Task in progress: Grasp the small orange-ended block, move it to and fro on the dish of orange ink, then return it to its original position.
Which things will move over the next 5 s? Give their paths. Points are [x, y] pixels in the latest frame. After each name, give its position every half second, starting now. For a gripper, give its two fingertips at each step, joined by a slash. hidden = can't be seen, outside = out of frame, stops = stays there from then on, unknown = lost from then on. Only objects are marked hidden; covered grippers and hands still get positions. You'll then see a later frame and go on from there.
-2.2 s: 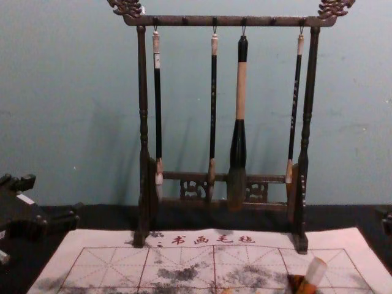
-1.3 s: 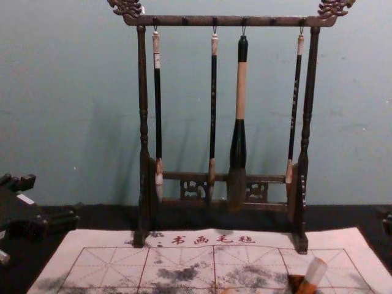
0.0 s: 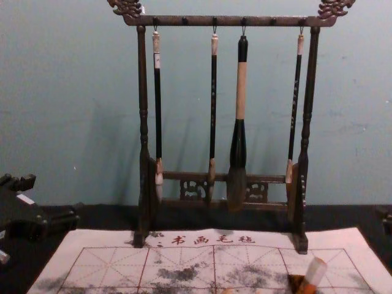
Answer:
robot's right gripper: [381, 211]/outside [375, 222]/outside [339, 263]/[385, 246] [304, 268]/[350, 264] [285, 263]/[332, 263] [281, 265]/[327, 266] [281, 265]/[327, 266] [281, 265]/[327, 266] [287, 265]/[320, 266] [299, 265]/[311, 266] [303, 266]/[310, 266]

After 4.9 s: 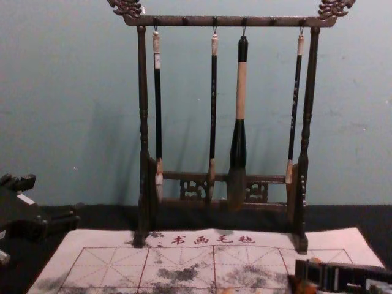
small orange-ended block: [309, 281] [306, 276] [305, 249] [305, 216] [268, 209] [248, 232] [227, 256] [213, 272] [211, 275] [213, 279] [216, 280]
robot's right gripper: [303, 266]/[310, 266] [301, 262]/[308, 262] [298, 234]/[305, 233] [297, 192]/[304, 189] [258, 187]/[263, 183] [227, 234]/[232, 230] [210, 254]/[215, 248] [196, 258]/[201, 253] [194, 262]/[199, 257] [197, 267]/[202, 262] [201, 268]/[206, 263]

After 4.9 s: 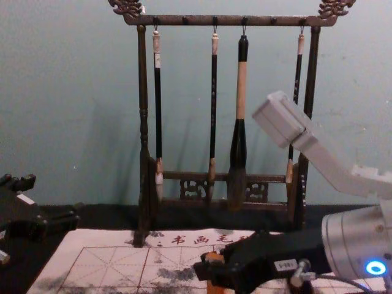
small orange-ended block: [215, 279] [218, 283] [222, 286] [216, 289] [204, 291] [200, 285] [213, 281] [222, 283] [225, 287] [215, 291] [207, 290]
robot's right gripper: [200, 268]/[204, 262] [209, 273]/[213, 267] [212, 278]/[216, 272] [200, 287]/[205, 280] [187, 287]/[192, 281] [184, 277]/[189, 272] [197, 271]/[202, 265] [208, 272]/[213, 267] [212, 277]/[217, 271] [199, 289]/[204, 283] [185, 286]/[190, 280]

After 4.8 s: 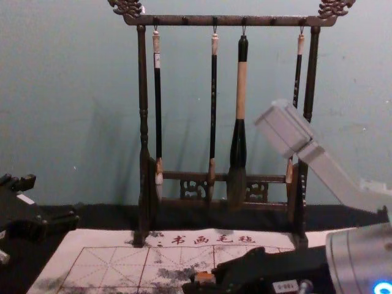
small orange-ended block: [205, 292] [210, 288] [216, 283] [221, 280] [226, 283] [232, 287] [218, 291] [204, 288] [203, 283] [212, 278] [222, 267]
robot's right gripper: [189, 289]/[194, 283] [184, 278]/[189, 273] [194, 269]/[199, 264] [206, 266]/[211, 262] [217, 269]/[222, 264] [218, 277]/[222, 272] [202, 286]/[207, 281] [187, 279]/[192, 274] [186, 273]/[191, 269] [197, 266]/[203, 262] [203, 256]/[209, 252]

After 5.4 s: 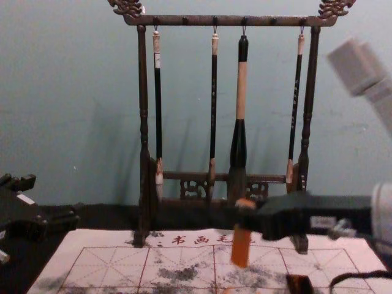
small orange-ended block: [243, 233] [299, 213] [309, 236] [312, 252] [312, 260] [310, 264] [307, 267] [306, 272] [305, 277] stops
robot's right gripper: [230, 210]/[236, 207] [288, 187]/[294, 185] [300, 210]/[307, 209] [302, 226]/[309, 224] [302, 236]/[309, 234] [301, 241]/[308, 239] [299, 242]/[306, 240] [298, 248]/[305, 246] [296, 256]/[303, 254] [296, 256]/[303, 253] [287, 257]/[308, 250]

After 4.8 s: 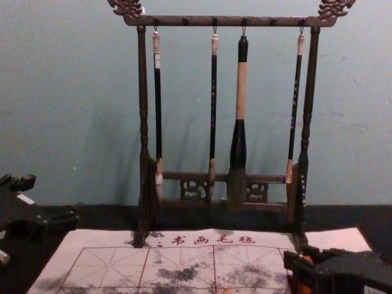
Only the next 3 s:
robot's right gripper: [292, 256]/[305, 251] [280, 259]/[314, 248] [278, 224]/[326, 212] [333, 223]/[382, 204] [336, 241]/[385, 222] [336, 238]/[385, 220] [336, 238]/[385, 219]

